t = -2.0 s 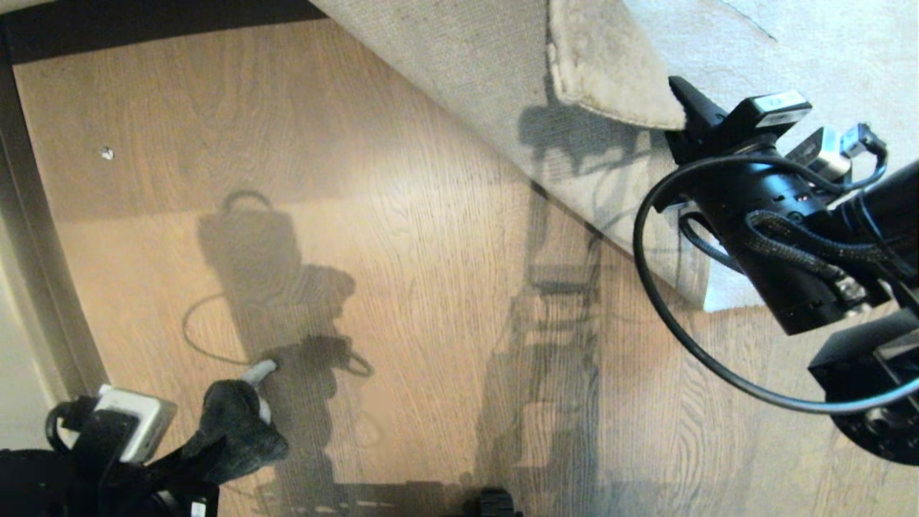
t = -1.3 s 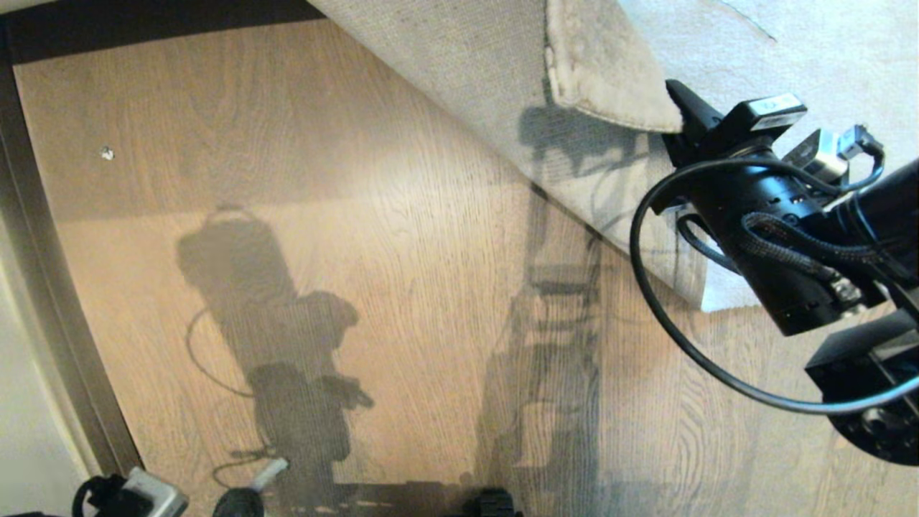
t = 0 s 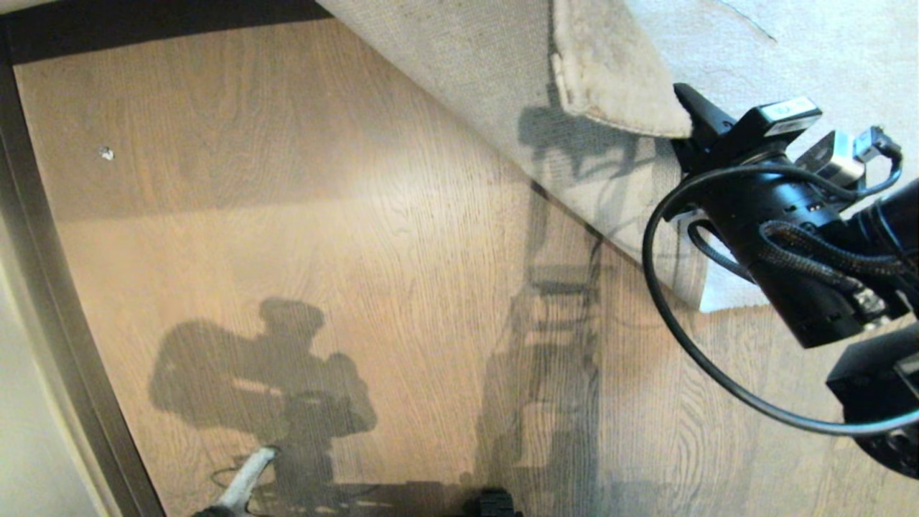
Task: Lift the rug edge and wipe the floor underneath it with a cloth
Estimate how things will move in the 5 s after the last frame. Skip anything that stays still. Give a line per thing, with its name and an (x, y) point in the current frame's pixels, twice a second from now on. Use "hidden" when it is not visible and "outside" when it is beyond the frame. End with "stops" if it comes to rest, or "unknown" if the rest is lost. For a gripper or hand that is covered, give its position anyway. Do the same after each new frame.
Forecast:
dark gray cloth: (235, 503) (228, 501) (224, 500) (209, 498) (135, 487) (104, 481) (88, 474) stops
robot's right gripper: (680, 117) (680, 122) (670, 126) (668, 131) (673, 130) (684, 133) (688, 136) (689, 144) (692, 144) (690, 147) (683, 165)

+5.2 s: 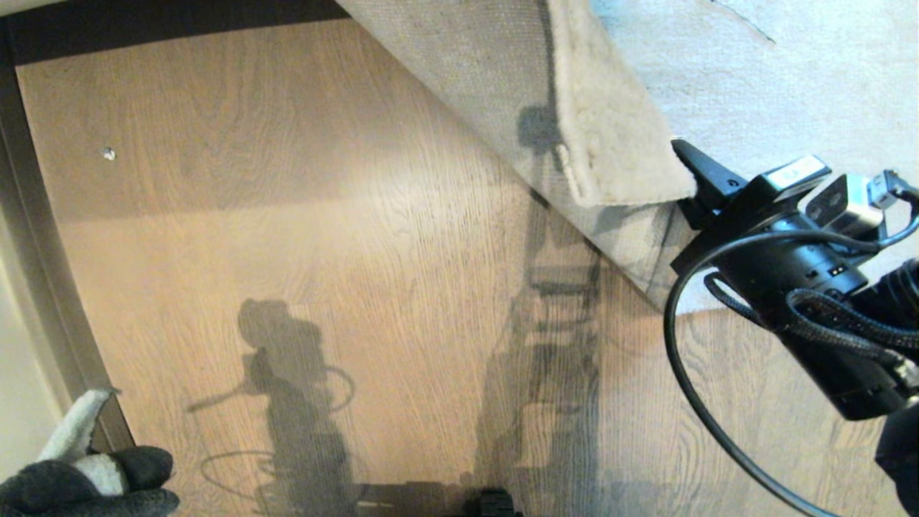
light gray rug: (685, 122) (682, 125) (674, 129) (638, 147) (607, 160) stops
robot's right gripper: (680, 171) (666, 199) (668, 199) (661, 207) (669, 224) (626, 310) (579, 344) (535, 321) (503, 316) (508, 316) (543, 287)

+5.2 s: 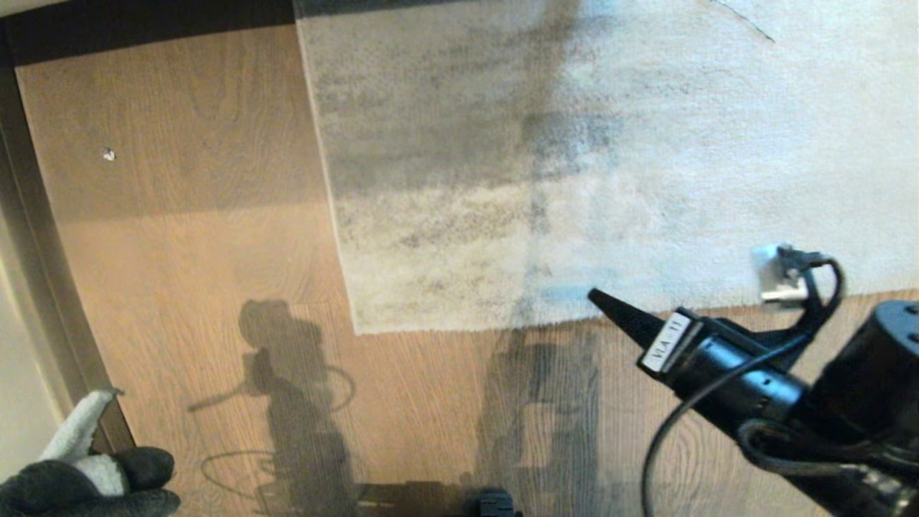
dark gray cloth: (88, 474) (88, 474) (88, 474) (88, 474) (88, 474) (89, 475) (90, 477) (104, 474) (120, 471) (137, 465) (165, 415)
robot's left gripper: outside outside outside outside outside outside outside outside outside (78, 503) (160, 386)
robot's right gripper: (602, 299) (861, 372) outside outside stops

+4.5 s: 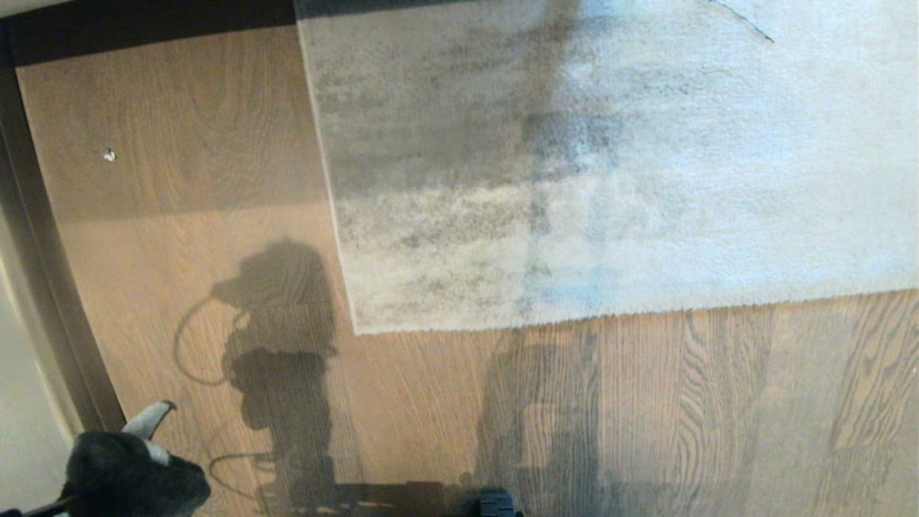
dark gray cloth: (135, 468) (163, 418) (191, 368) (208, 333) stops
robot's left gripper: (72, 512) (157, 392) (180, 337) (183, 336) (163, 350) (127, 391) (83, 455) outside outside outside outside

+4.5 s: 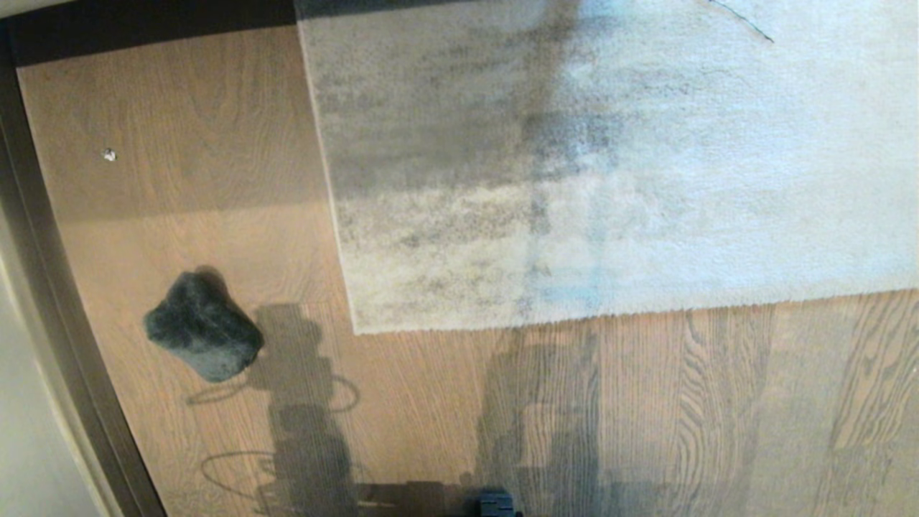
light gray rug: (609, 158) (609, 158) (609, 158) (612, 160) (621, 166) (630, 172) (646, 184) (664, 199) (675, 211) (683, 222) (689, 234)
dark gray cloth: (204, 327) (204, 327) (204, 327) (208, 329) (219, 333) (230, 338) (246, 346) (263, 359) (275, 373) (286, 387) (294, 404)

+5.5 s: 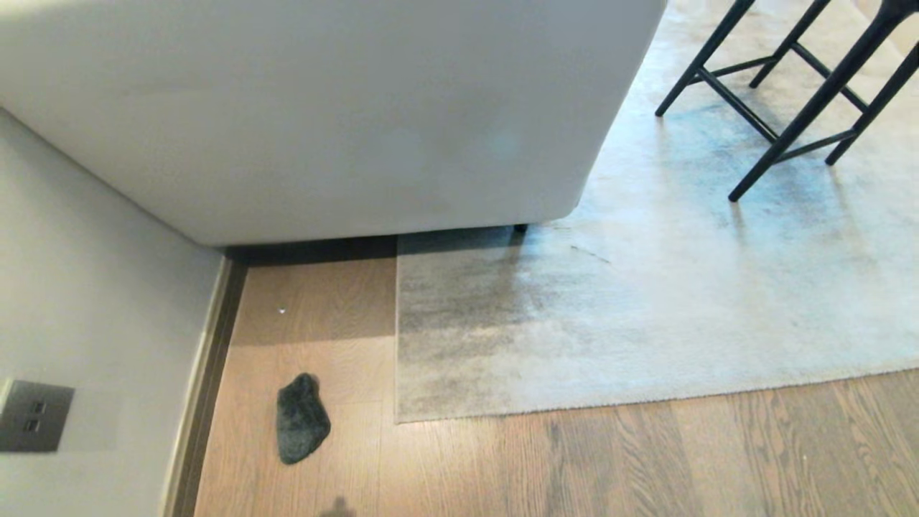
light gray rug: (692, 247) (687, 267) (675, 293) (671, 304) (670, 305) (670, 307) (669, 310) (664, 318) (660, 327) (656, 335) (652, 343)
dark gray cloth: (302, 421) (306, 438) (309, 457) (310, 465) (310, 466) (311, 467) (313, 469) (320, 474) (327, 480) (335, 485) (343, 490)

